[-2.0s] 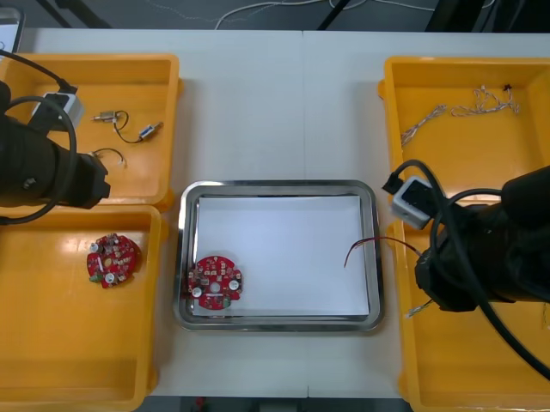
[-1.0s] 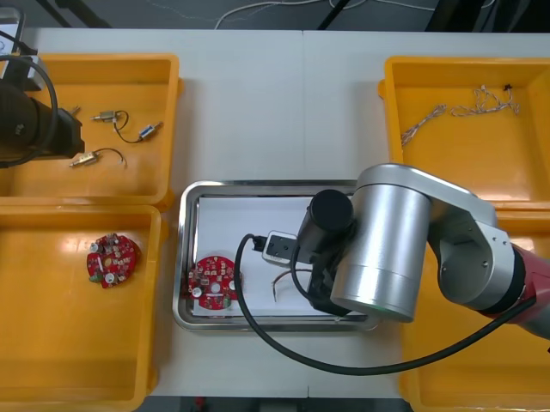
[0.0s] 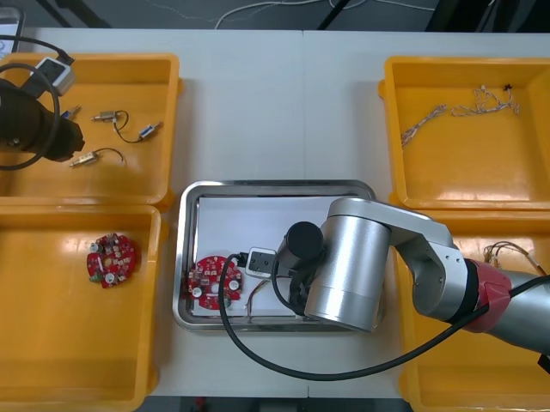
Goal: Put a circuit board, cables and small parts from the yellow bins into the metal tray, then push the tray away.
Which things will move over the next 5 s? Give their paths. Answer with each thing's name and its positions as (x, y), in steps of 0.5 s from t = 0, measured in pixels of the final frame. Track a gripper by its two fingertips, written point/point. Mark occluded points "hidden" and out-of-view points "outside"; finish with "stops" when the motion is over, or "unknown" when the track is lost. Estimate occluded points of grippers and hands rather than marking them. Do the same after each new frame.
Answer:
robot's left gripper: (80, 145)/(54, 133) (66, 164)/(45, 148) (55, 161)/(37, 141) (71, 162)/(54, 143) (85, 156)/(70, 137) (90, 156)/(75, 137) (90, 158)/(75, 139) (91, 160)/(76, 141) (94, 174)/(80, 156) (92, 169)/(78, 151) (91, 159)/(77, 141)
robot's right gripper: (302, 295)/(307, 267) (312, 295)/(317, 266) (319, 265)/(328, 236) (349, 231)/(373, 212) (390, 194)/(423, 192) (443, 190)/(477, 201) (488, 193)/(521, 210) (502, 181)/(536, 194) (501, 146)/(537, 155) (462, 104)/(491, 115) (448, 97)/(474, 106)

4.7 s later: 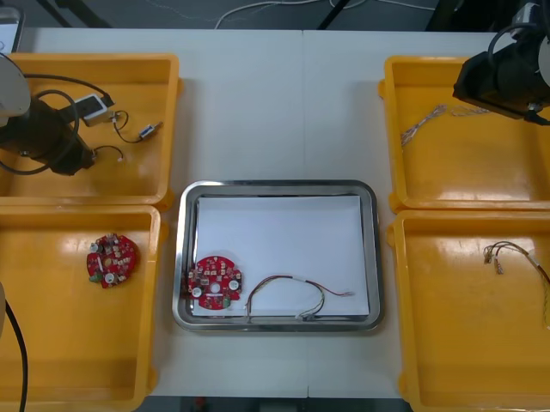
black and white twisted cable: (423, 124) (423, 124) (423, 124) (422, 124) (421, 126) (427, 133) (444, 138) (465, 141) (474, 149) (469, 154) (468, 156)
silver solenoid with black lead: (94, 156) (94, 156) (94, 156) (92, 158) (84, 154) (85, 124) (109, 117) (142, 138) (172, 174) (187, 194) hidden
robot's left gripper: (90, 163)/(76, 146) (94, 160)/(80, 143) (90, 163)/(86, 158) (90, 168)/(86, 163) (75, 162)/(71, 156) (75, 140)/(69, 136) (107, 132)/(99, 129) (139, 164)/(131, 161) (174, 197)/(165, 196) (191, 226)/(182, 225) (200, 237)/(192, 237)
robot's right gripper: (457, 94)/(485, 104) (443, 97)/(468, 107) (432, 93)/(455, 103) (424, 108)/(445, 119) (423, 113)/(430, 116) (429, 118)/(429, 118) (443, 120)/(443, 120) (468, 127)/(468, 127) (472, 132)/(487, 135) (466, 137)/(493, 141) (469, 146)/(495, 151)

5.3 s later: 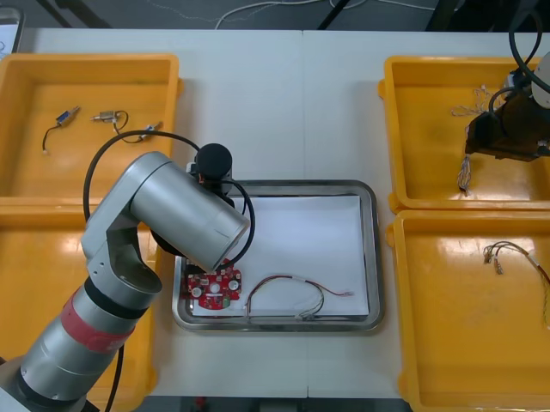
black and white twisted cable: (467, 157) (465, 158) (464, 159) (464, 158) (477, 148) (506, 142) (494, 136) (433, 134) (374, 175) (308, 218) (303, 228)
robot's left gripper: (208, 237)/(200, 237) (219, 239)/(211, 239) (218, 230)/(210, 230) (225, 228)/(204, 228) (230, 233)/(202, 234) (235, 226)/(205, 227) (210, 202)/(180, 204) (170, 170)/(138, 174) (123, 149)/(91, 145) (98, 140)/(65, 138) (91, 111)/(59, 112)
robot's right gripper: (468, 151)/(494, 156) (453, 156)/(479, 161) (449, 158)/(474, 164) (462, 160)/(462, 160) (476, 149)/(476, 149) (504, 142)/(504, 142) (495, 123)/(496, 122) (426, 136)/(426, 135) (365, 178)/(365, 178) (313, 220)/(313, 219) (304, 229)/(304, 228)

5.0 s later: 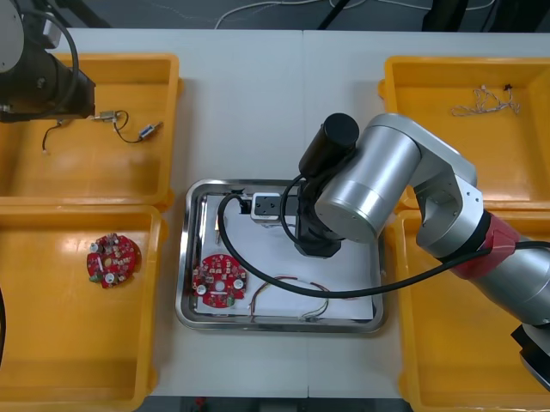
blue solenoid with black lead: (61, 124) (61, 124) (61, 124) (61, 124) (61, 124) (61, 124) (61, 124) (65, 125) (63, 118) (60, 110) (73, 131)
robot's left gripper: (91, 111)/(59, 112) (86, 109)/(55, 106) (86, 110)/(57, 106) (82, 116)/(56, 107) (78, 111)/(52, 103) (77, 116)/(51, 109) (75, 120)/(52, 114) (69, 118)/(61, 116) (74, 116)/(66, 114) (68, 100)/(59, 98) (63, 116)/(53, 113)
robot's right gripper: (304, 229)/(304, 228) (304, 245)/(305, 221) (314, 247)/(315, 219) (345, 230)/(352, 202) (371, 190)/(392, 172) (415, 190)/(443, 181) (466, 191)/(497, 191) (490, 197)/(522, 200) (505, 216)/(538, 219) (512, 224)/(545, 229) (512, 227)/(545, 231)

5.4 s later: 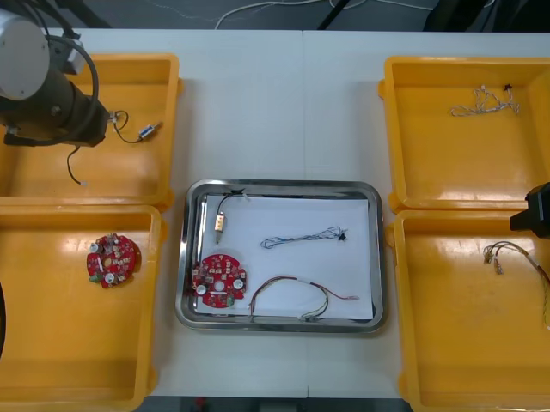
blue solenoid with black lead: (83, 148) (121, 172) (154, 198) (197, 212) hidden hidden hidden hidden hidden hidden (233, 232)
robot's left gripper: (88, 136)/(77, 135) (125, 158)/(115, 158) (160, 184)/(149, 183) (200, 196)/(190, 196) (223, 207)/(213, 207) (230, 205)/(221, 205) (236, 219)/(227, 219) (236, 224)/(228, 224) (243, 226)/(222, 225) (244, 226)/(218, 226) (229, 213)/(200, 212)

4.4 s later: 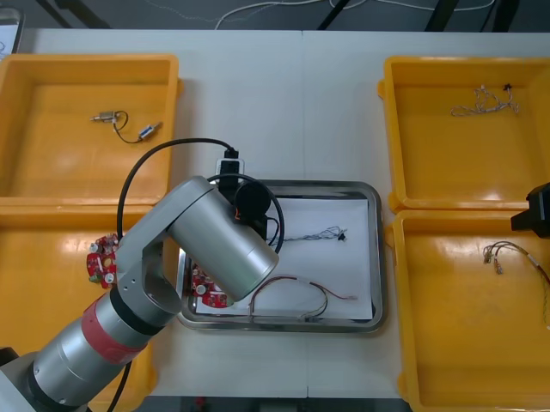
robot's left gripper: (245, 225)/(219, 224) (232, 224)/(204, 223) (187, 177)/(158, 177) (118, 162)/(88, 161) (70, 167)/(39, 170) (51, 186)/(19, 188) (44, 200)/(11, 202) stops
robot's right gripper: (513, 227)/(546, 231) (514, 227)/(547, 232) (514, 227)/(547, 232) (514, 227)/(547, 232) (514, 227)/(547, 232) (513, 228)/(546, 233) (479, 252)/(510, 252) (418, 269)/(445, 257) (373, 284)/(395, 264) (320, 307)/(338, 281) (287, 329)/(299, 300)

